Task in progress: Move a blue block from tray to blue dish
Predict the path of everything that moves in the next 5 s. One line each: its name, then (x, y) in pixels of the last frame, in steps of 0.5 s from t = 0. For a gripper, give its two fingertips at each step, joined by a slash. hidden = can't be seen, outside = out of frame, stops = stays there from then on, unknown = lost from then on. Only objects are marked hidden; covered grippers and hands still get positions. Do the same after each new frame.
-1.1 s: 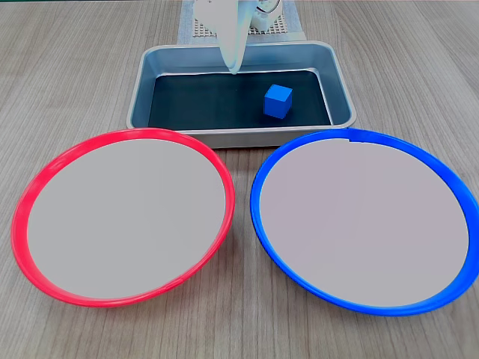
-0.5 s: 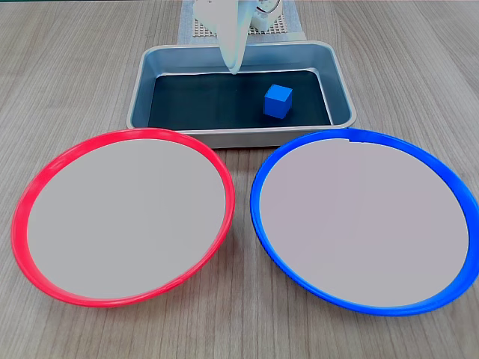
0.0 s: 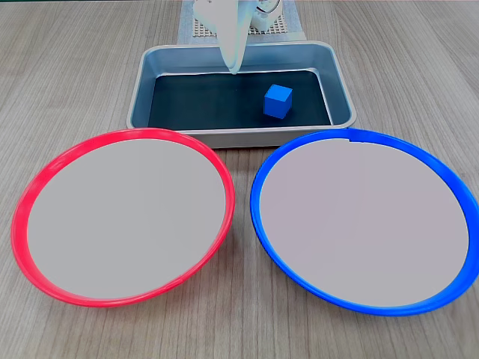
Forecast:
blue block: (278, 102) (278, 102) (278, 102) (278, 102) (278, 102) (273, 104) (275, 115) (307, 155) (338, 195) (357, 218) (357, 218)
white gripper: (233, 73)/(236, 72) (233, 73)/(236, 72) outside (253, 66)/(302, 60) (250, 102)/(299, 98) (251, 110)/(291, 108) (259, 106)/(287, 105) (283, 86)/(302, 85) (307, 65)/(318, 64) (286, 60)/(291, 58) (237, 71)/(240, 70)

